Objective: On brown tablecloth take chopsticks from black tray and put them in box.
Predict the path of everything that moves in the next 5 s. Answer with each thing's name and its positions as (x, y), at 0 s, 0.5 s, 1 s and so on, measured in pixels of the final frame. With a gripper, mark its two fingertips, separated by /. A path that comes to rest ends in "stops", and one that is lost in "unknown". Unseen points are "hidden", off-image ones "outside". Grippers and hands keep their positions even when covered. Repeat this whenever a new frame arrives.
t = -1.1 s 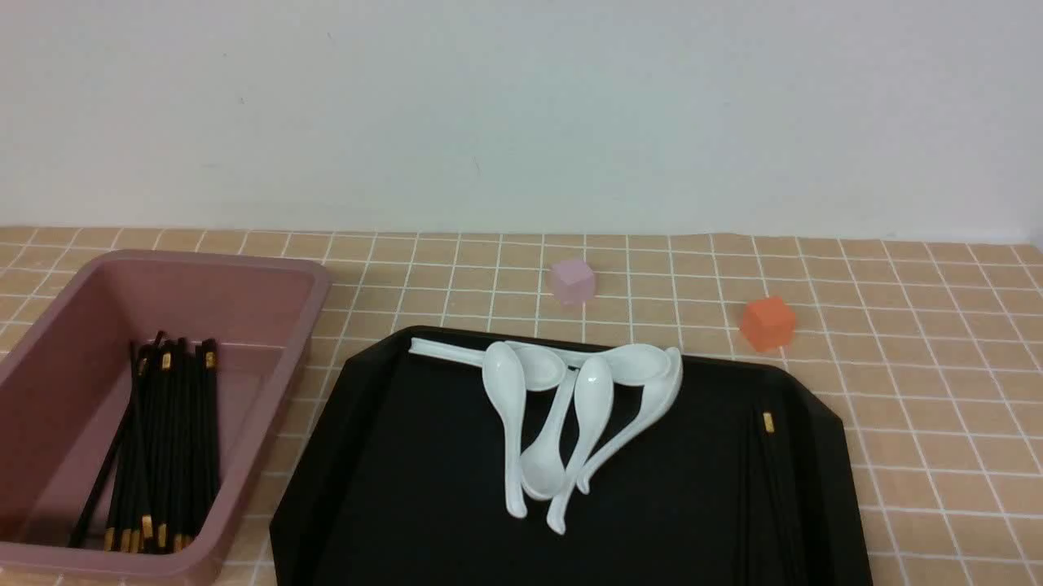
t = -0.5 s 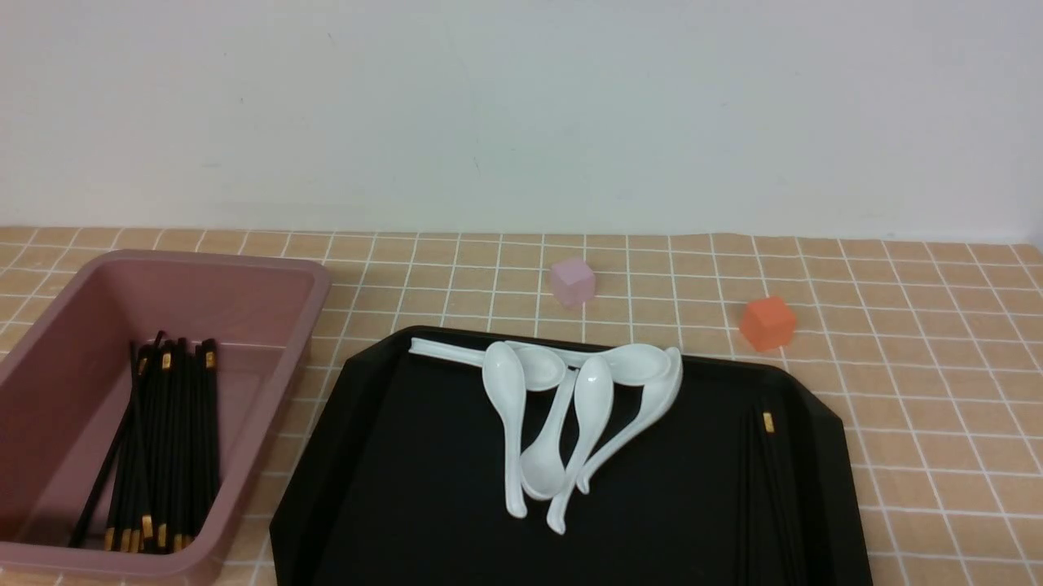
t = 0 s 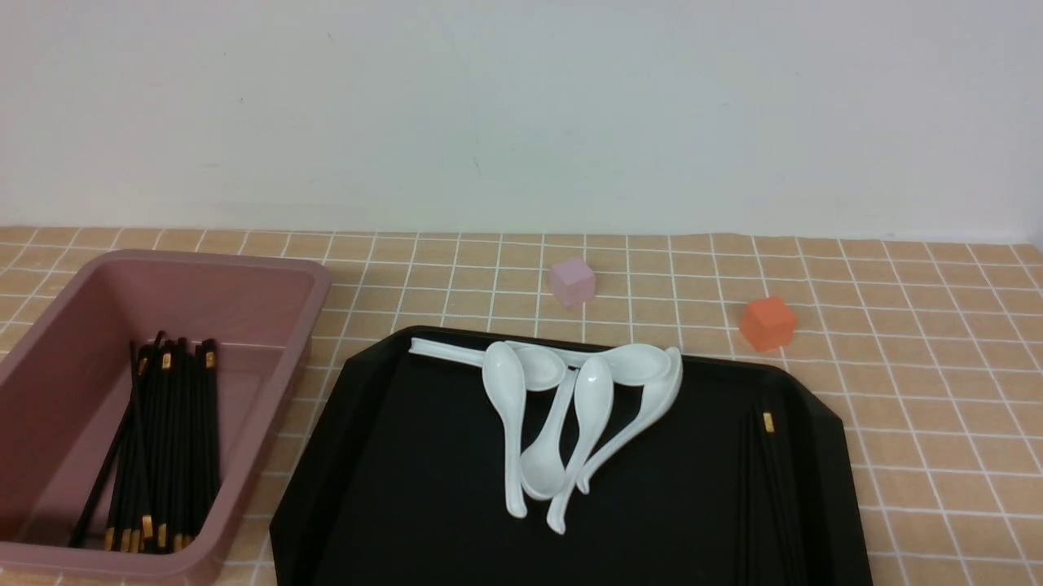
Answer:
black chopsticks with gold bands: (745, 508) (745, 508) (745, 508) (745, 508) (745, 508) (745, 508) (743, 499) (737, 473) (538, 302) (233, 308) (154, 381)
robot's right gripper: outside outside outside outside (748, 579)/(796, 580) outside outside (731, 567)/(752, 570) (443, 270)/(465, 275) (150, 358)/(171, 355) (138, 394)/(184, 386)

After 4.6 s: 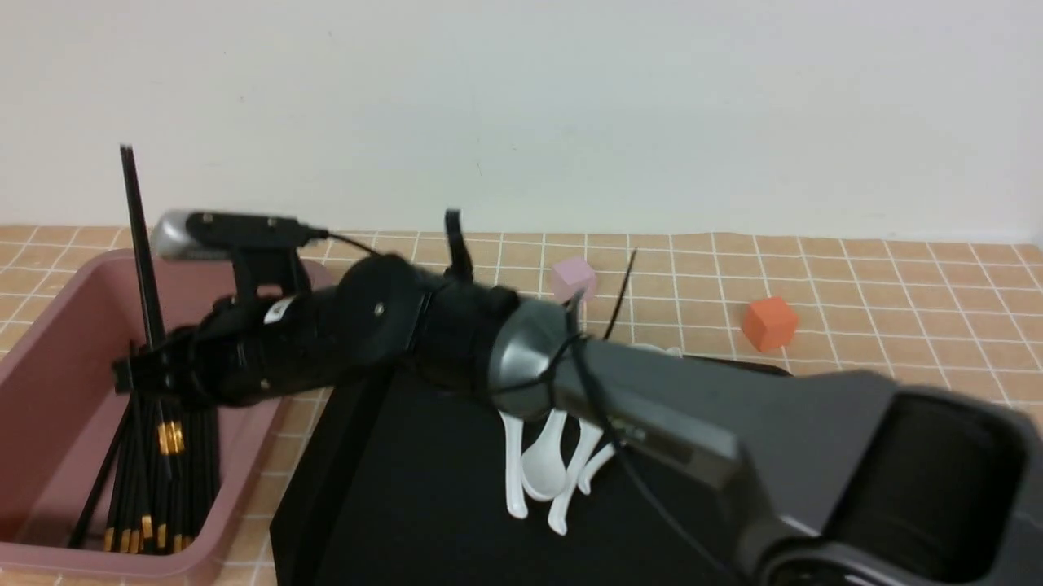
black chopsticks with gold bands: (152, 309) (155, 407) (156, 446) stops
robot's right gripper: (152, 380)/(173, 378) (159, 379)/(199, 369) (477, 119)/(477, 119) (934, 330)/(935, 329) (876, 468)/(877, 467) (872, 484)/(875, 482) outside outside outside stops

